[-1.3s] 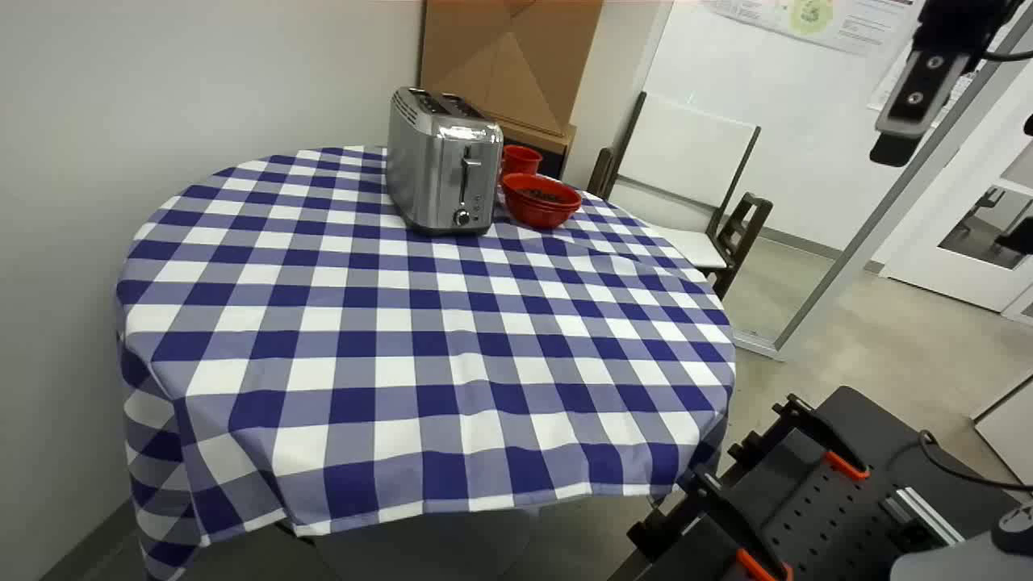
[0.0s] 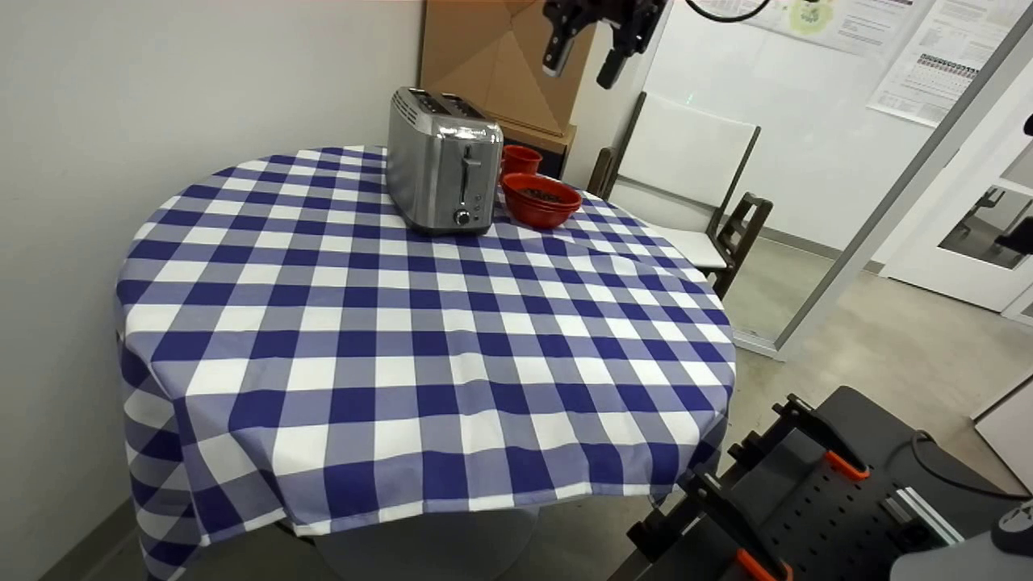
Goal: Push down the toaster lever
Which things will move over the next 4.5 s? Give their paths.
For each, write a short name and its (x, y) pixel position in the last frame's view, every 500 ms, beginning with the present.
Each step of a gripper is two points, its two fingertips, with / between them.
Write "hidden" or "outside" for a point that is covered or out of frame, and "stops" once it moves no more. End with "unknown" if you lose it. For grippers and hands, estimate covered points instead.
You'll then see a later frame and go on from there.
toaster lever: (471, 161) (471, 161) (471, 161) (471, 161) (471, 161) (469, 170) (465, 184) (462, 193) stops
black robot gripper: (549, 74)/(604, 87) (522, 94)/(560, 102) (496, 113)/(516, 117) (473, 132)/(480, 132) (470, 140)/(476, 141) (466, 157)/(473, 158) (460, 181)/(467, 183) (457, 190)/(464, 192) (466, 193)/(484, 196) (493, 188)/(539, 192)

